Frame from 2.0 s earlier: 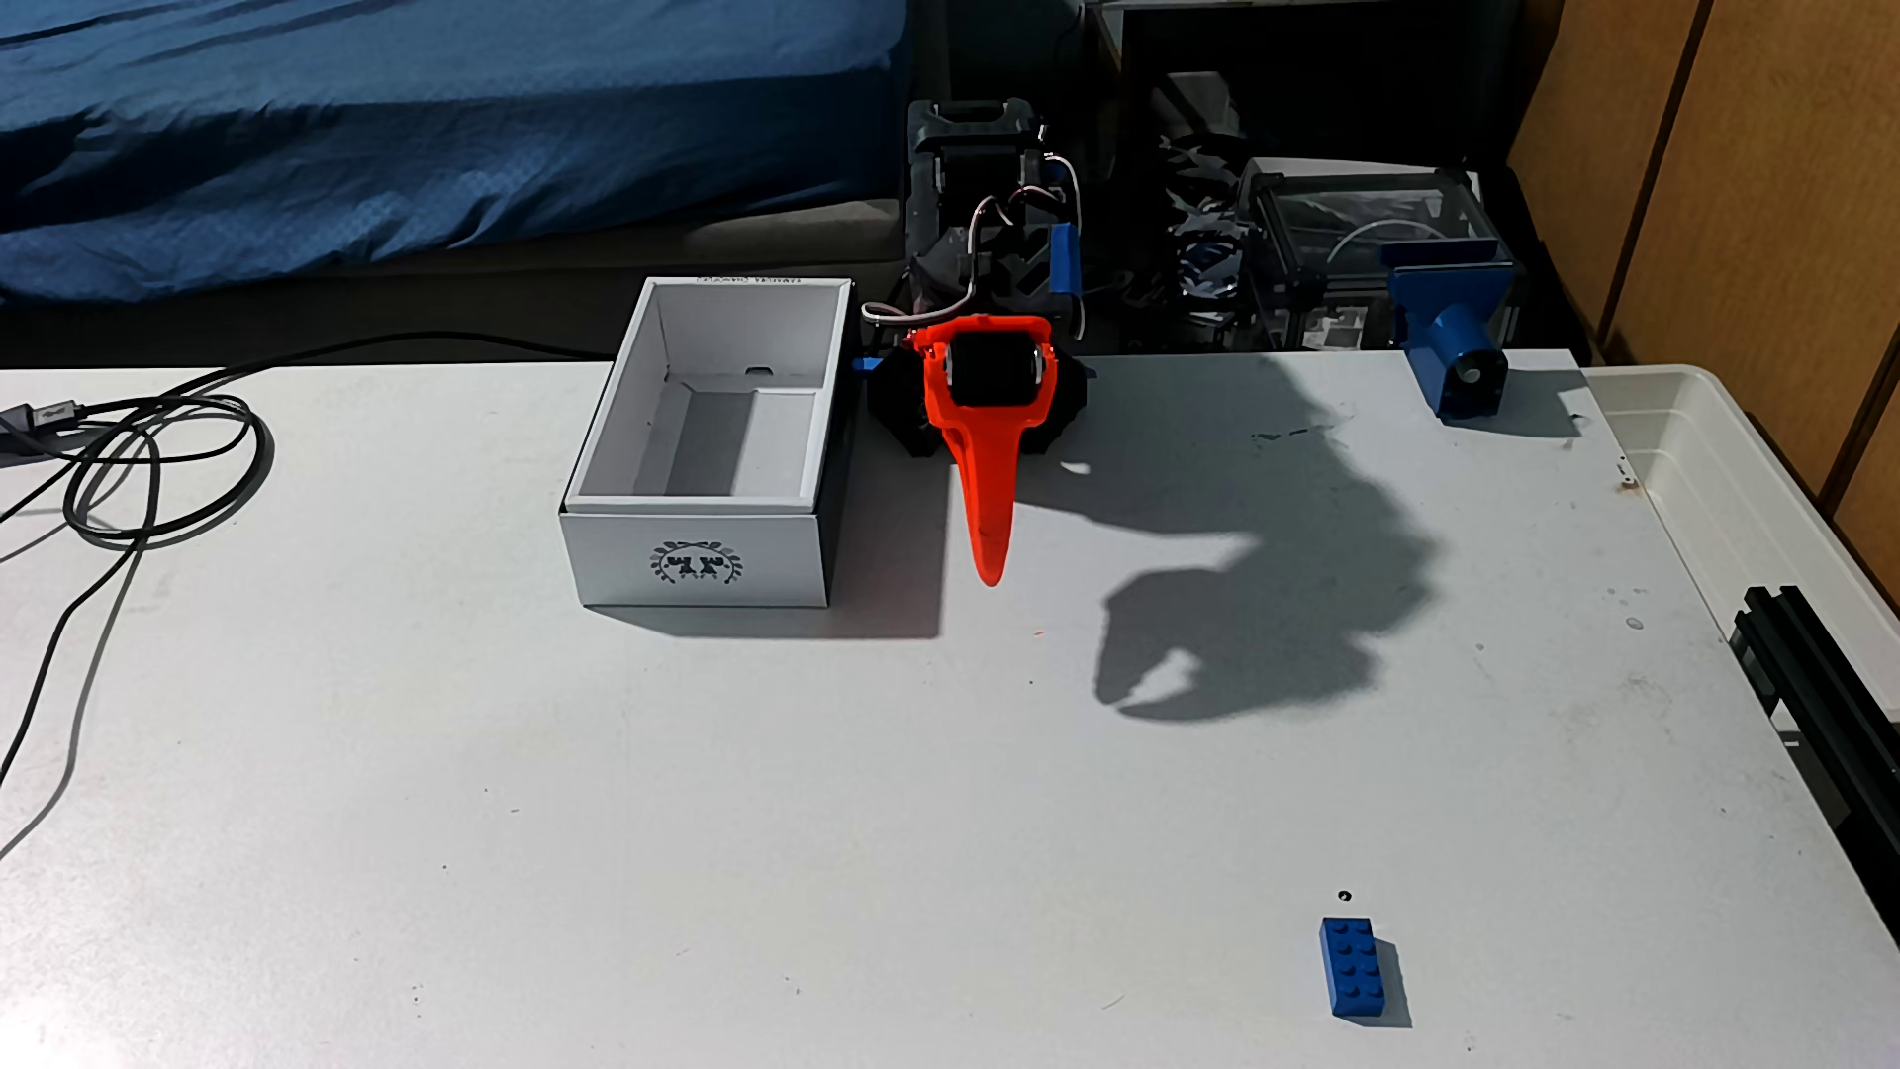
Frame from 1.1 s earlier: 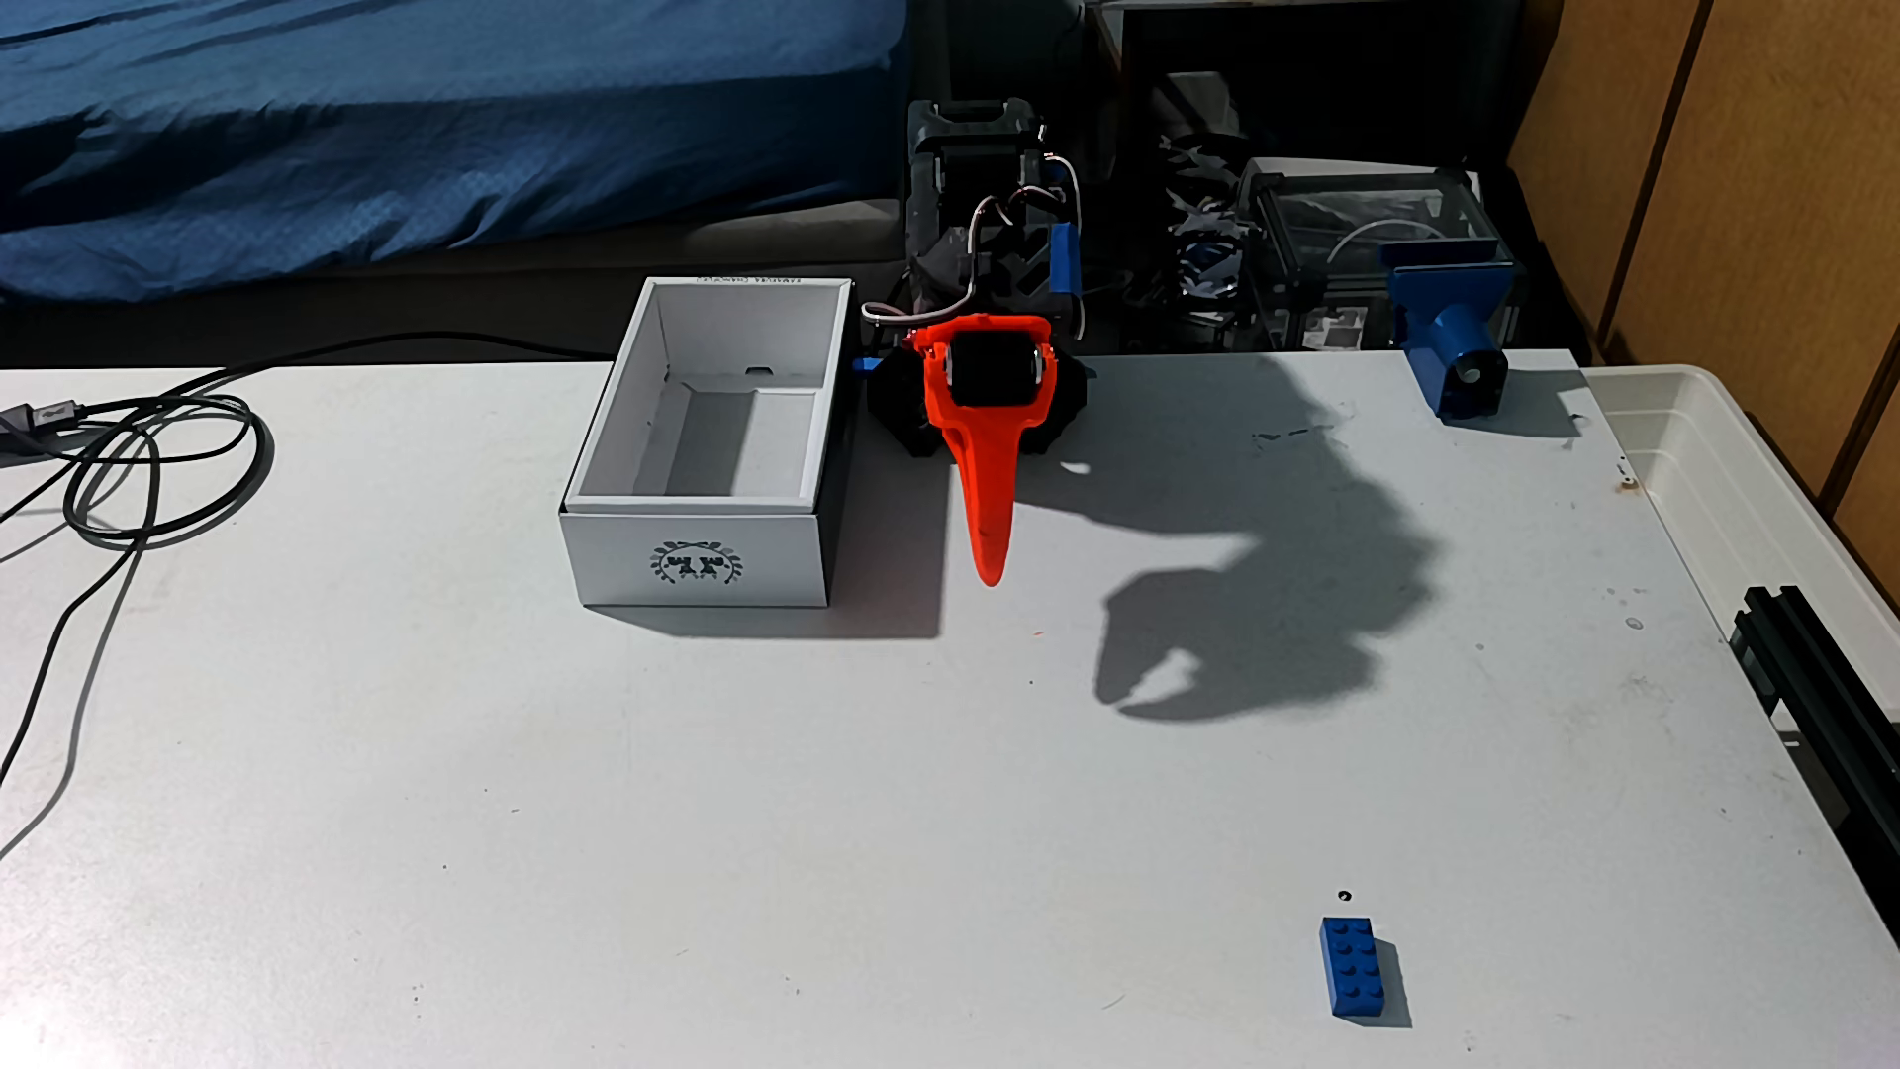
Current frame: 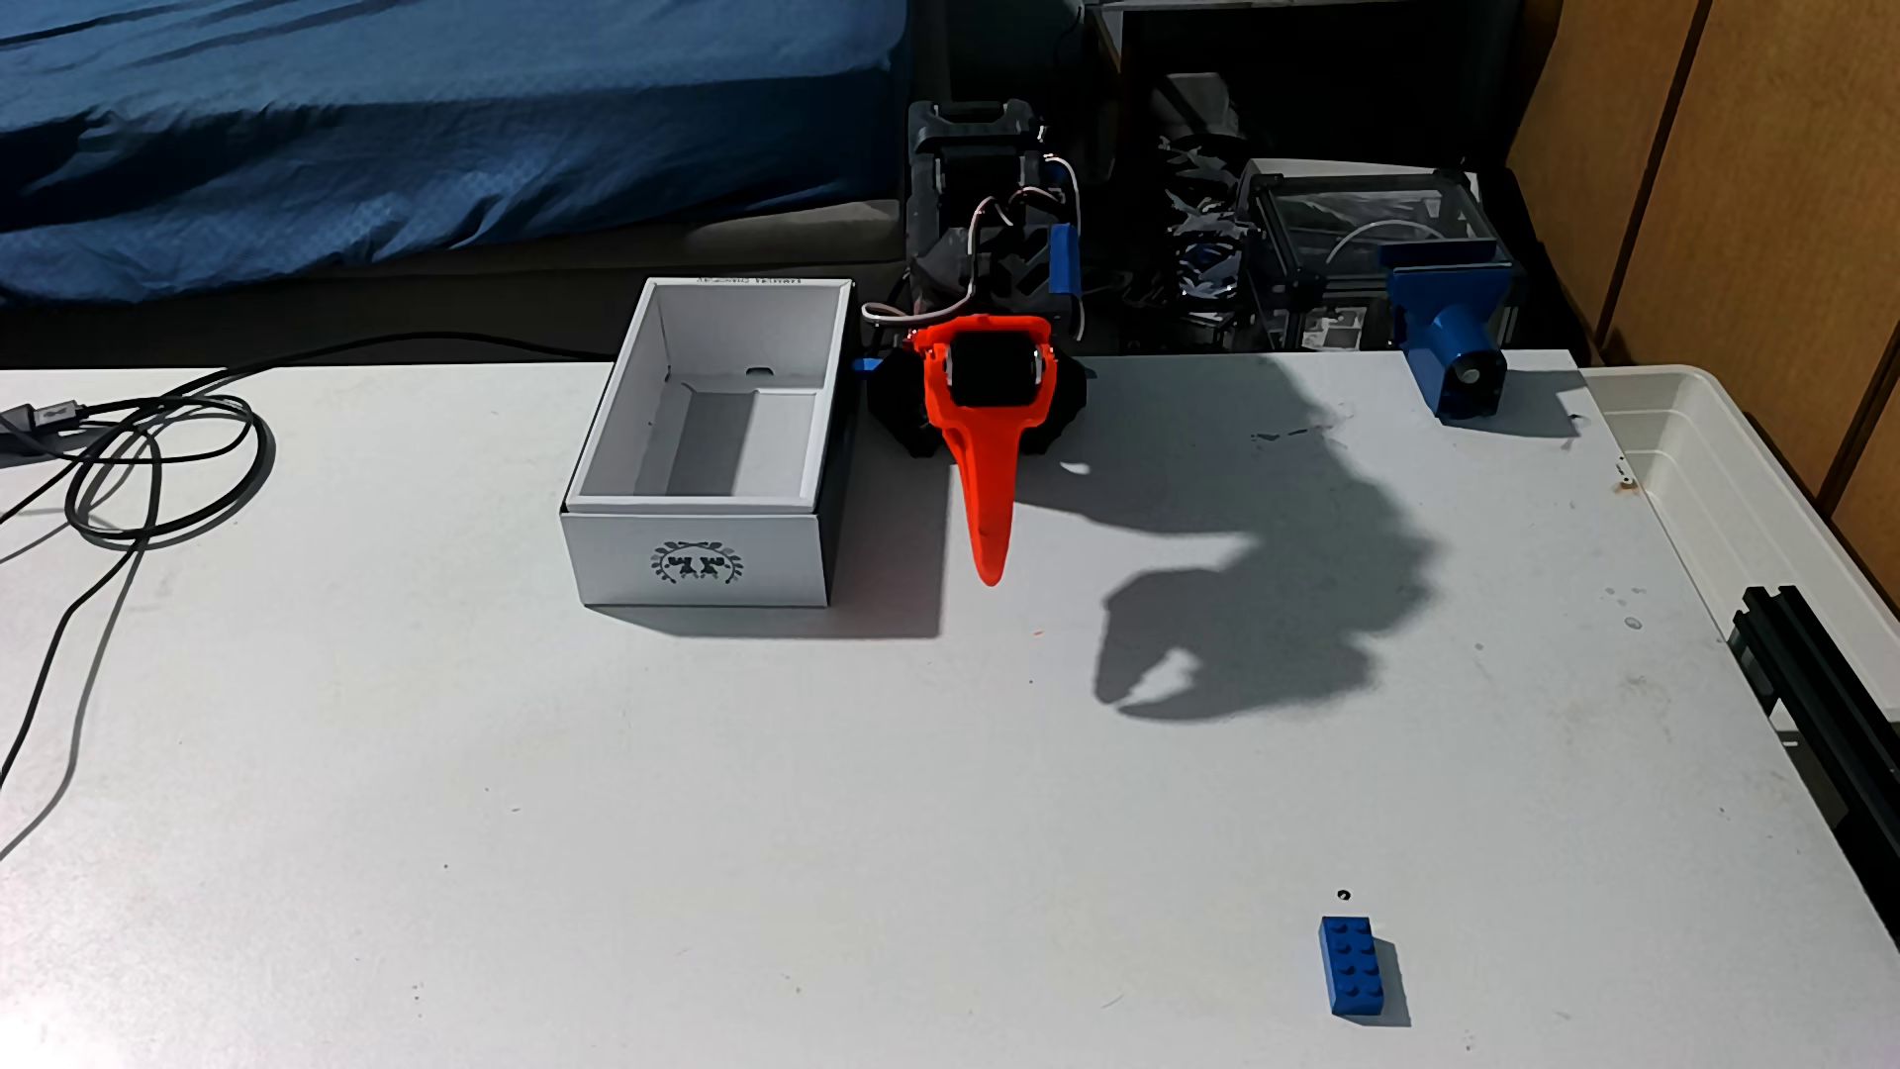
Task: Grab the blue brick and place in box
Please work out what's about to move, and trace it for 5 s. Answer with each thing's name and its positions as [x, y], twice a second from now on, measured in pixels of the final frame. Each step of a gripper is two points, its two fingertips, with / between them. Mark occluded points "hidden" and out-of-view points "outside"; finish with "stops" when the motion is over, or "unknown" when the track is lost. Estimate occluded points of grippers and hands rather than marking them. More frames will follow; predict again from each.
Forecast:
gripper: [994, 588]/[994, 588] [994, 588]/[994, 588] [994, 588]/[994, 588] [994, 588]/[994, 588] [994, 588]/[994, 588] [994, 588]/[994, 588] [994, 588]/[994, 588] [994, 588]/[994, 588] [994, 588]/[994, 588] [994, 588]/[994, 588] [925, 574]/[925, 574]

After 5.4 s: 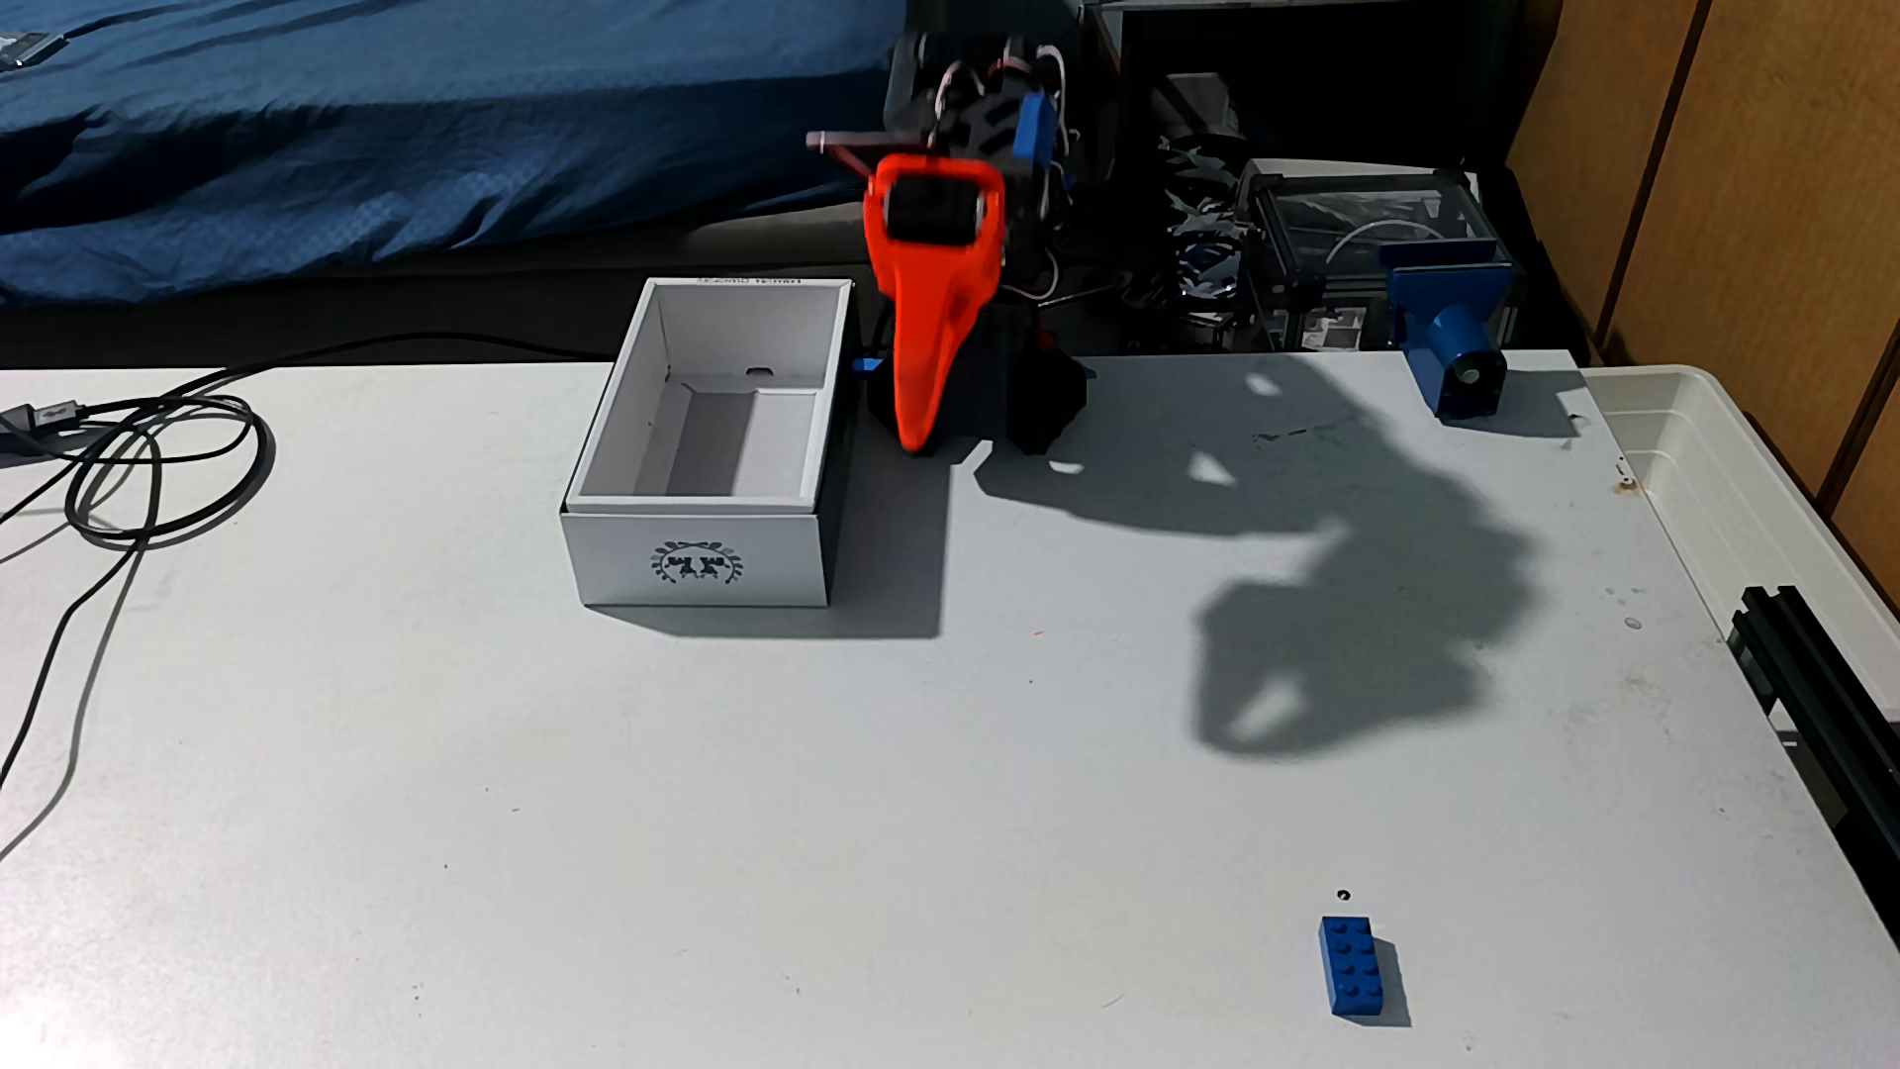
gripper: [912, 455]/[912, 454] [908, 386]/[908, 386] [1033, 496]/[1032, 496] [1265, 569]/[1265, 569] [1338, 642]/[1337, 642] [1324, 756]/[1323, 756] [1349, 851]/[1348, 852] [1363, 861]/[1316, 868] [1346, 859]/[1269, 868] [1350, 900]/[1247, 909] [1395, 915]/[1294, 927]

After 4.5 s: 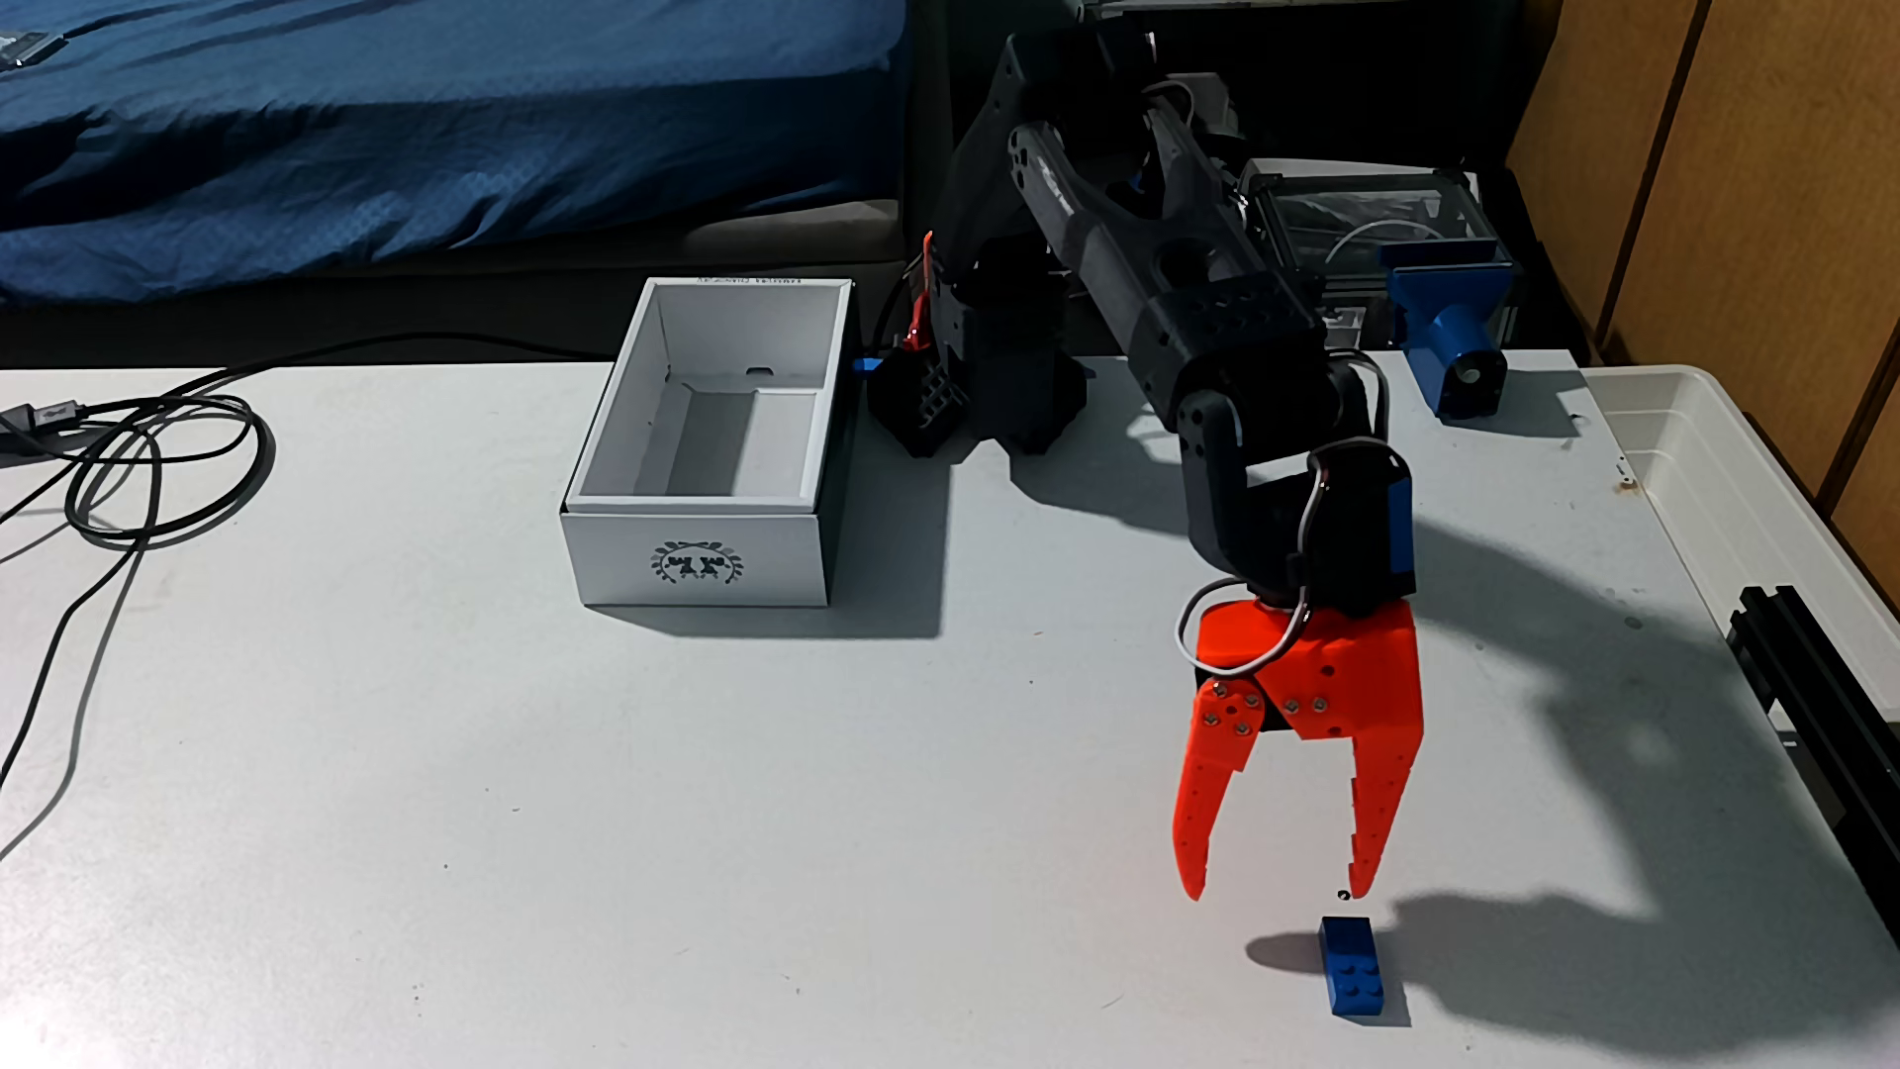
blue toy brick: [1351, 965] [1351, 965] [1351, 965] [1351, 965] [1351, 965] [1351, 965] [1351, 965] [1348, 965] [1338, 964] [1331, 959] [1274, 900]
gripper: [1350, 900]/[1247, 909] [1395, 915]/[1294, 927] [1409, 929]/[1307, 941] [1416, 947]/[1315, 960] [1415, 947]/[1315, 965] [1402, 937]/[1307, 959] [1378, 958]/[1282, 978] [1374, 970]/[1278, 990] [1347, 959]/[1287, 970] [1330, 943]/[1309, 946] [1280, 879]/[1259, 882]

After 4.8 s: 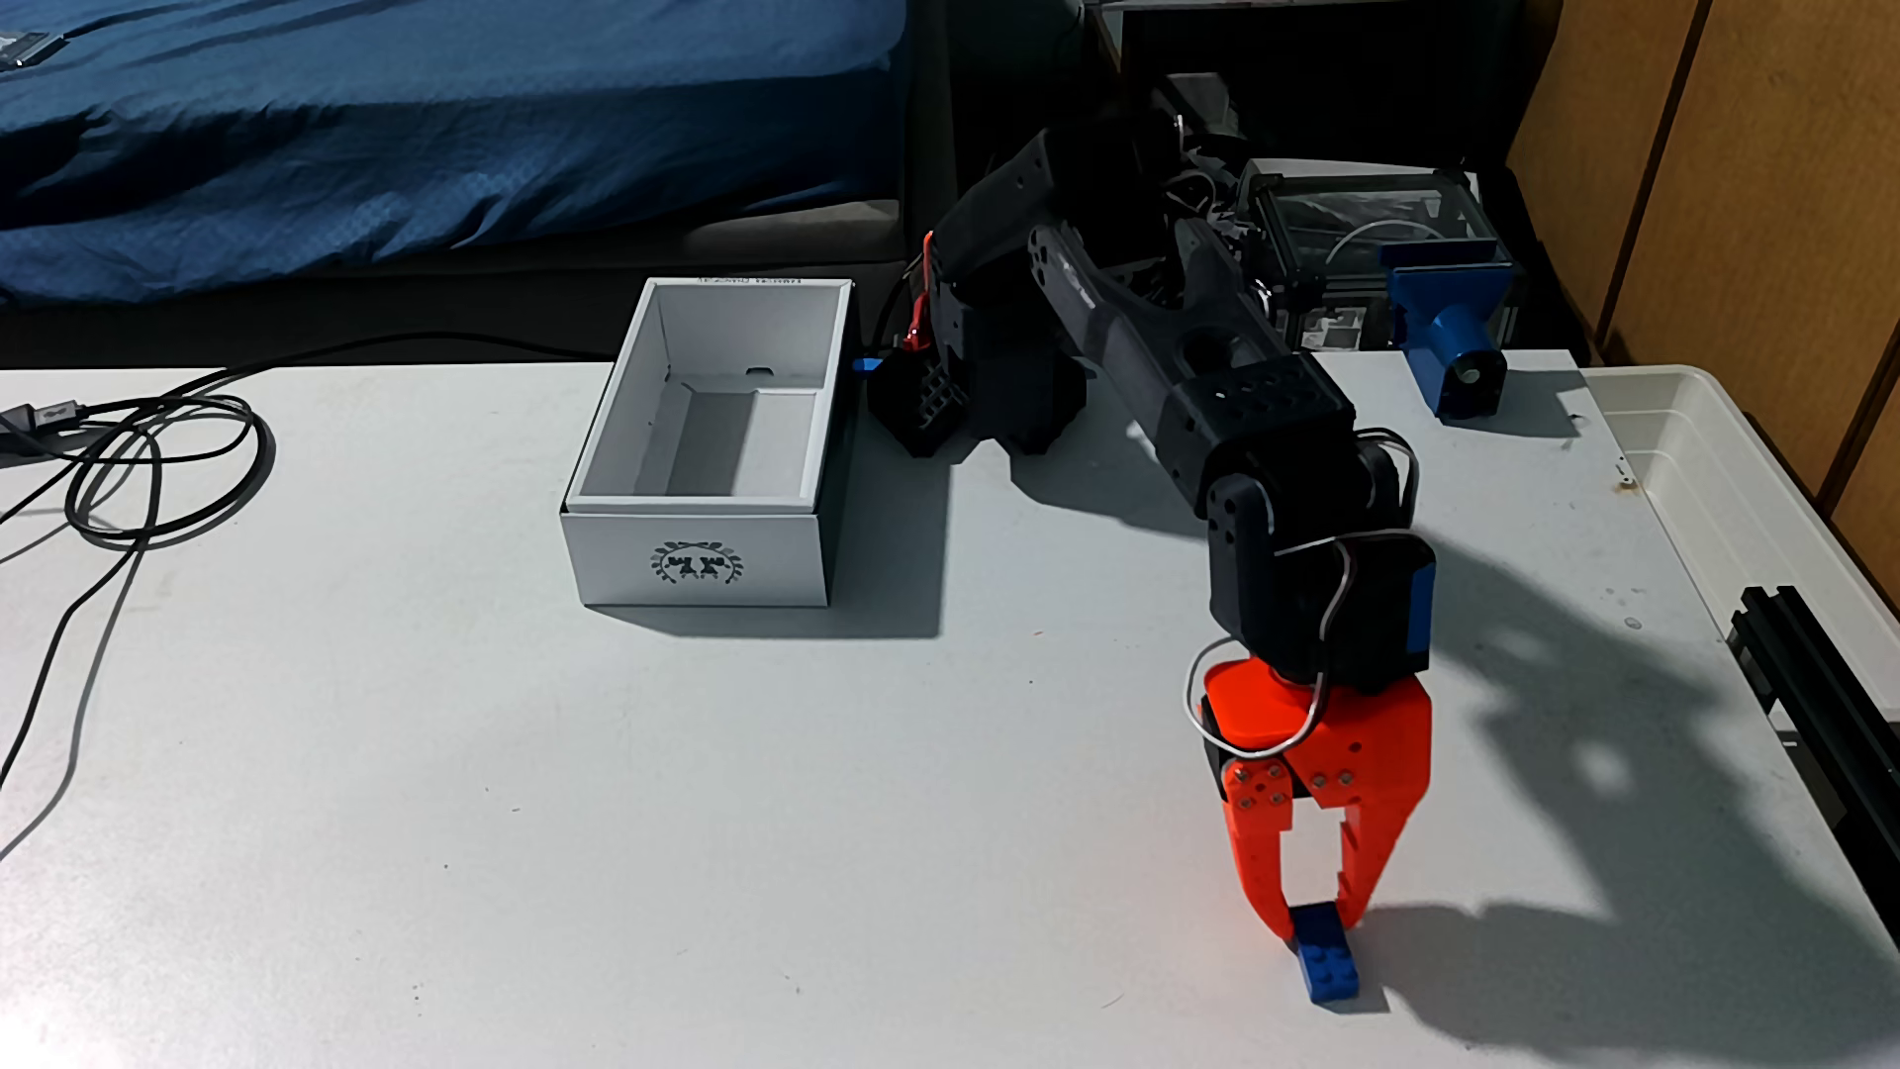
blue toy brick: [1324, 950] [1199, 825] [1063, 635] [899, 469] [766, 407] [721, 380] [753, 452] [766, 481] stops
gripper: [1320, 931]/[1300, 934] [1210, 796]/[1189, 798] [1078, 614]/[1057, 614] [921, 458]/[902, 457] [792, 400]/[774, 398] [754, 374]/[738, 371] [769, 396]/[738, 390] [781, 420]/[718, 412] [1081, 519]/[1035, 532] [1077, 562]/[1093, 582] [1078, 540]/[1079, 538]

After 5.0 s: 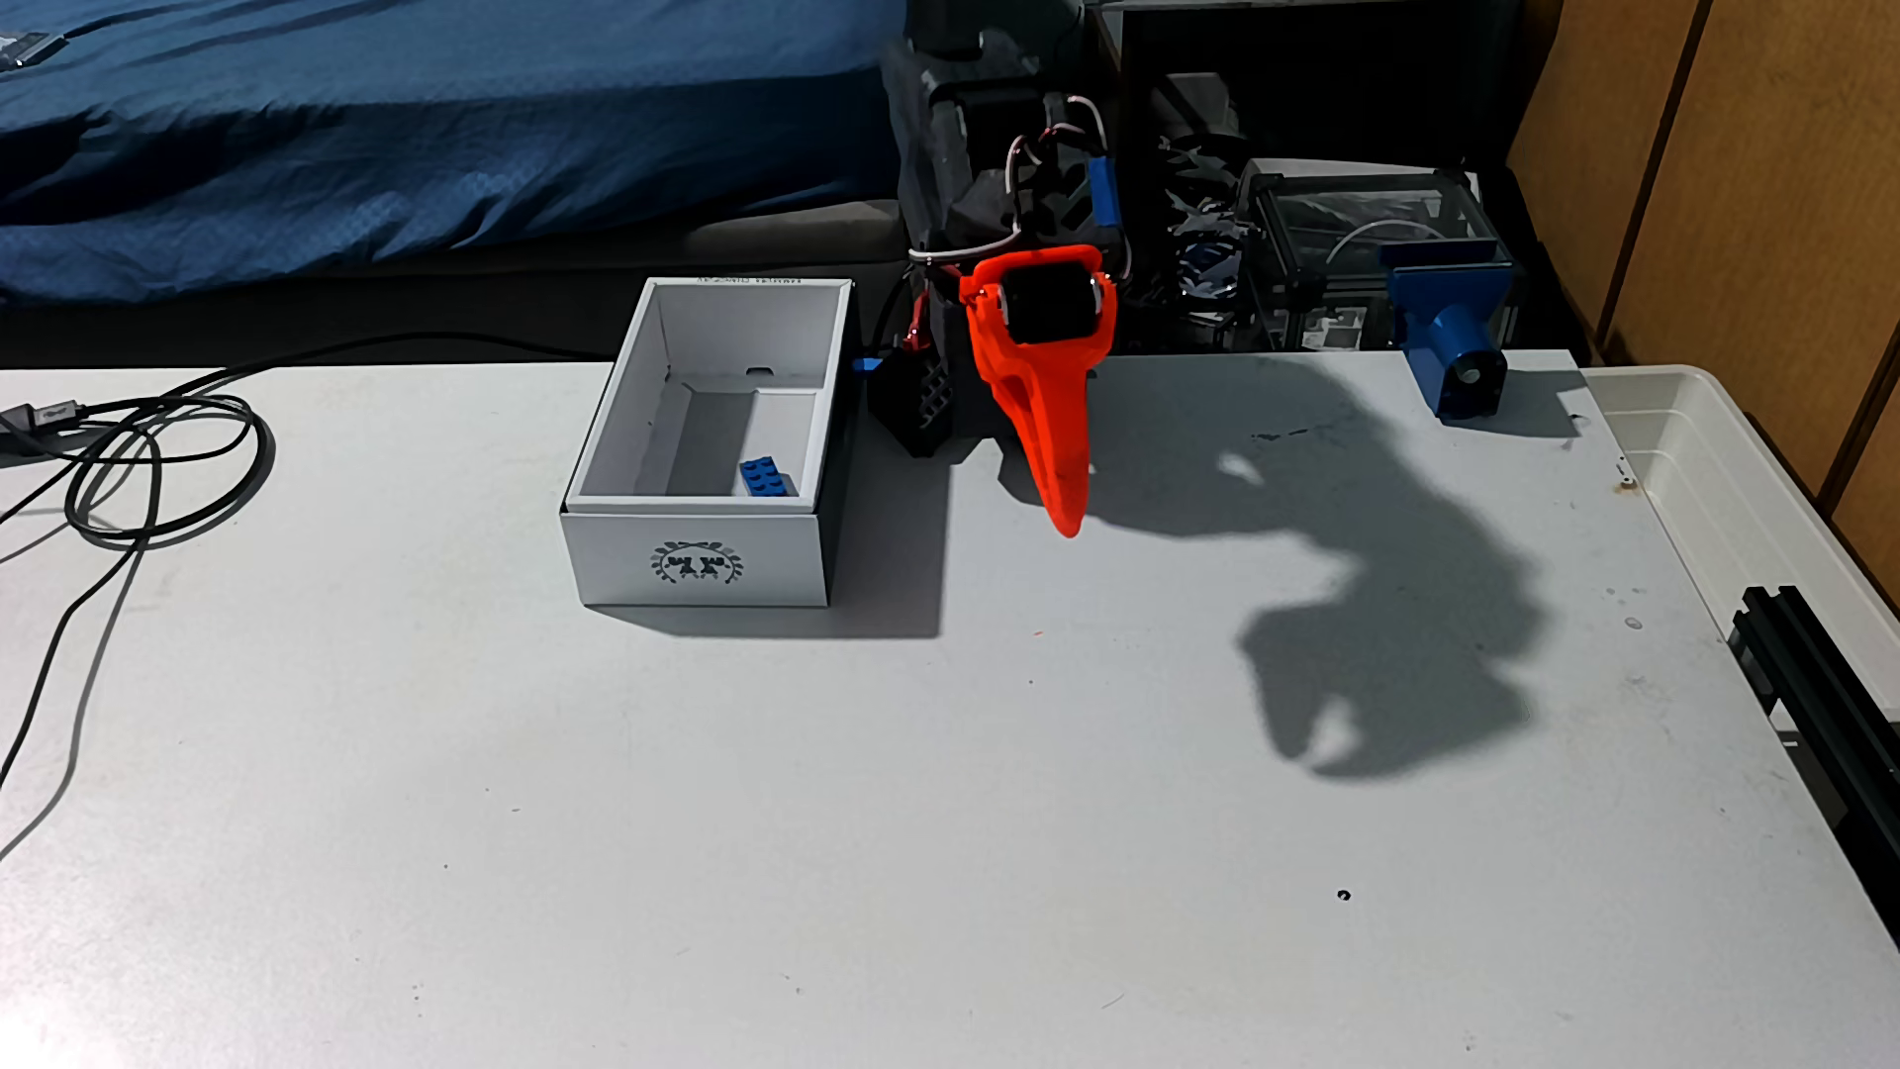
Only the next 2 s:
gripper: [1078, 540]/[1079, 538] [1030, 574]/[1030, 573] [986, 588]/[986, 588] stops

